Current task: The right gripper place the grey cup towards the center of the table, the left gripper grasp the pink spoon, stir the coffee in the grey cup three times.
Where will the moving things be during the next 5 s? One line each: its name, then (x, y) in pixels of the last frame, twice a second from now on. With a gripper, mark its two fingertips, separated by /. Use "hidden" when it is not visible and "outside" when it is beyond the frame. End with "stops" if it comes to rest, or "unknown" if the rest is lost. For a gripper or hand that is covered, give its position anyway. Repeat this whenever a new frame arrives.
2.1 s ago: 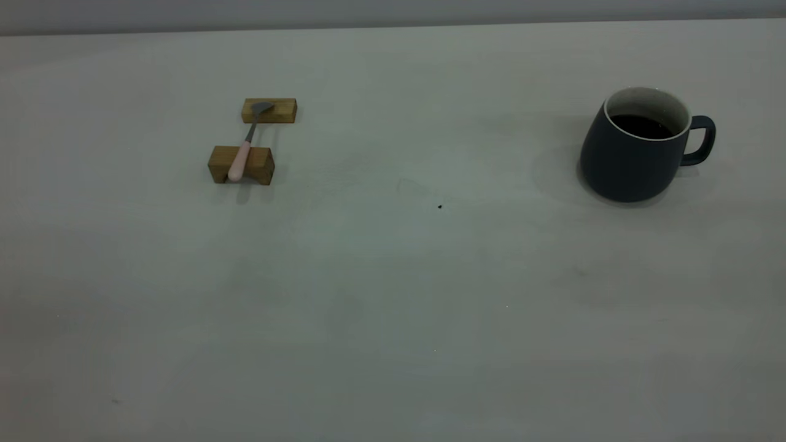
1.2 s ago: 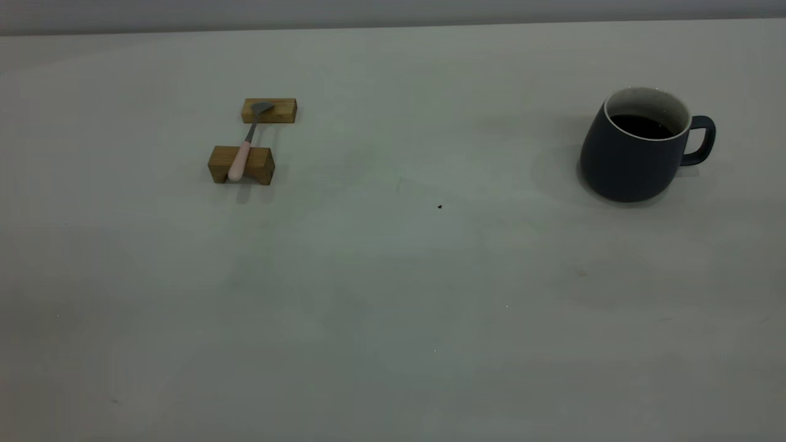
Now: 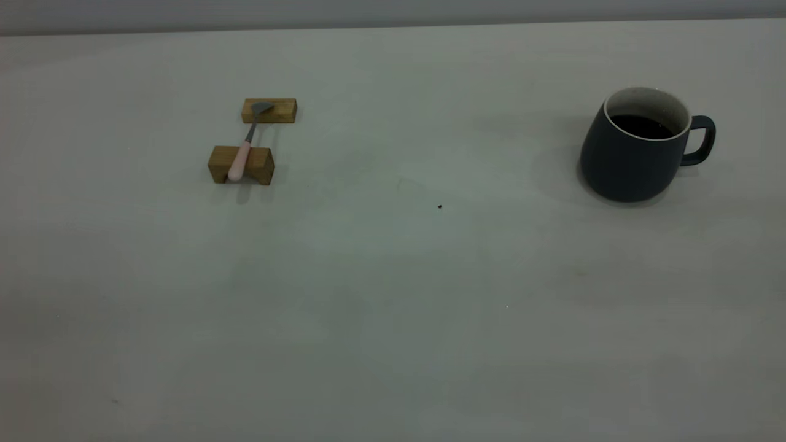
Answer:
dark grey cup of coffee: (640, 145) (640, 145) (640, 145) (640, 145) (632, 145) (615, 144) (564, 149) (508, 154) (452, 160) (443, 161) (443, 161)
robot's right gripper: outside outside outside (751, 142)/(783, 96) (709, 150)/(720, 103) (668, 172)/(670, 126) (548, 178)/(561, 136) (467, 180)/(490, 142) (582, 20)/outside outside outside

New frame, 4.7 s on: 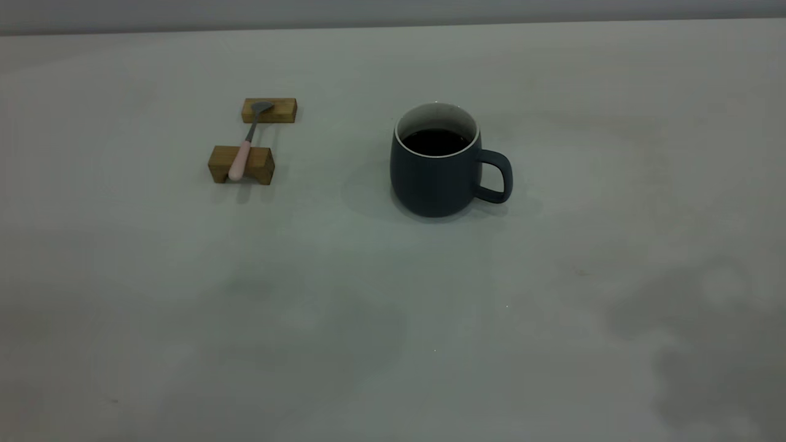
pink-handled spoon: (248, 142) (248, 142) (248, 142) (248, 142) (248, 142) (248, 142) (248, 142) (248, 142) (248, 142) (248, 141) (255, 123)
robot's left gripper: outside outside outside outside outside outside outside (54, 86)/(129, 88) (197, 152)/(254, 158) (221, 184)/(268, 186) (236, 153)/(250, 152)

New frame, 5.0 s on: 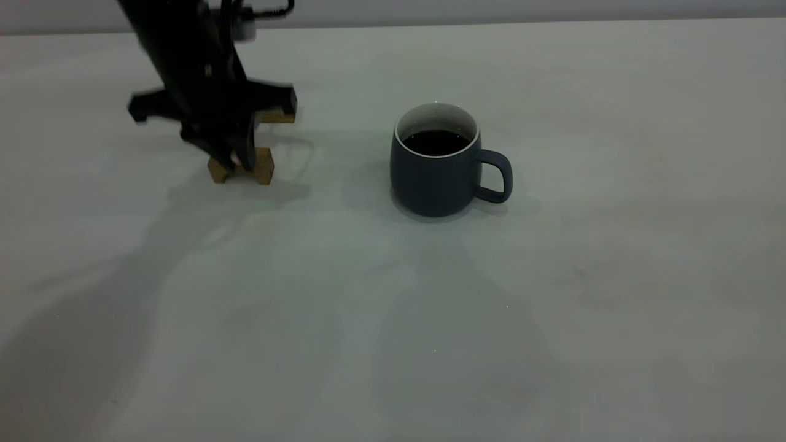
pink-handled spoon: (247, 133) (351, 15) (425, 57) (452, 99) (458, 122) (460, 122) (455, 114) (449, 106) (447, 113) (445, 125) (443, 136)
robot's left gripper: (237, 161)/(251, 160) (363, 25)/(377, 11) (483, 18)/(490, 4) (475, 97)/(480, 85) (499, 96)/(501, 85) (462, 95)/(465, 85) (492, 78)/(495, 68) (471, 89)/(474, 79) (479, 110)/(483, 101) (470, 95)/(477, 84) (464, 134)/(477, 119)

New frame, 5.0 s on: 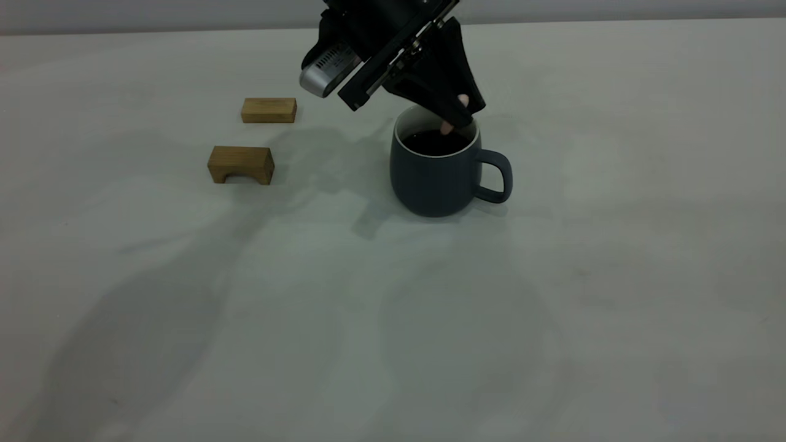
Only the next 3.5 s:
robot's left gripper: (464, 134)/(477, 119) (363, 10)/outside outside outside outside outside outside outside

